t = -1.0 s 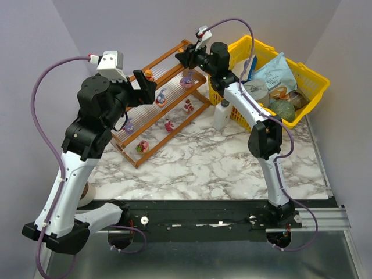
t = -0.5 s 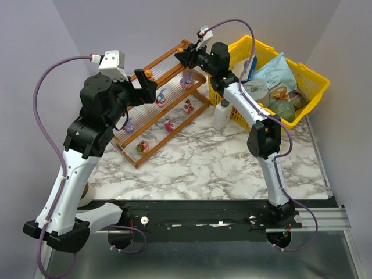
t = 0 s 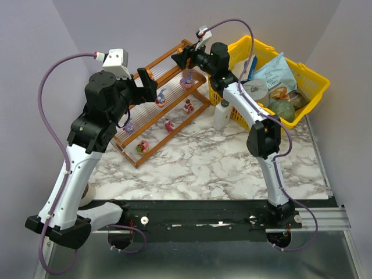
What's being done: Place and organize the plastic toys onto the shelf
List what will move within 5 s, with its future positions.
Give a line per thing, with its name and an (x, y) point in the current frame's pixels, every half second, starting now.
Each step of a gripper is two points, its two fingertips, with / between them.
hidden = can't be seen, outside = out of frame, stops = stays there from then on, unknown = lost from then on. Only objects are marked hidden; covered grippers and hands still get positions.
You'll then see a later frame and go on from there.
robot's left gripper: (133, 83)/(156, 82) (129, 77)/(153, 76) (126, 81)/(150, 79) (125, 84)/(149, 81) stops
robot's right gripper: (171, 57)/(181, 51) (171, 54)/(185, 45) (174, 55)/(179, 51) (159, 72)/(161, 71) (156, 68)/(158, 67) (153, 71)/(155, 70) (154, 73)/(156, 72) (153, 75)/(155, 74) (153, 78)/(154, 77) (153, 80)/(154, 79) (155, 84)/(158, 80)

